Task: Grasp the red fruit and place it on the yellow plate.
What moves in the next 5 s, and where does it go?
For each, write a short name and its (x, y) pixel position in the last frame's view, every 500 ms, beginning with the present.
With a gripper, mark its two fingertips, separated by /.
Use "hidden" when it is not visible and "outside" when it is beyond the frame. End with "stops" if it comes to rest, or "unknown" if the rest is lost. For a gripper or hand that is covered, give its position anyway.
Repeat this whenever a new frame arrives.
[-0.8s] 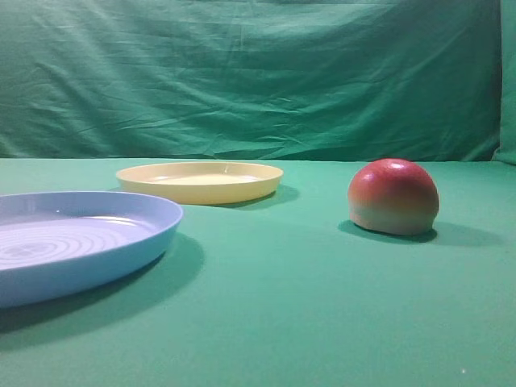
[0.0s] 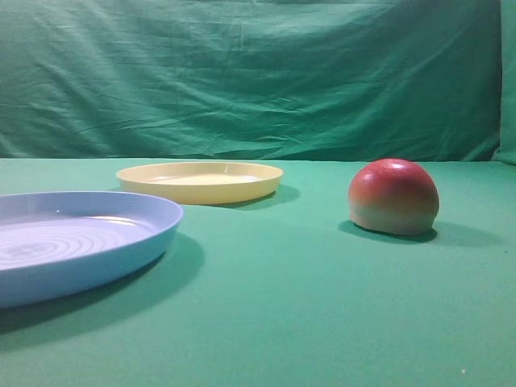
red fruit: (393, 198) (393, 198) (393, 198) (393, 198) (393, 198) (393, 198) (393, 198) (359, 150) (325, 103) (282, 103) (233, 136)
black robot gripper: outside outside outside outside outside (443, 13)/(460, 21) (373, 114)/(396, 119) (340, 107)/(365, 108) (306, 100)/(333, 98) outside outside

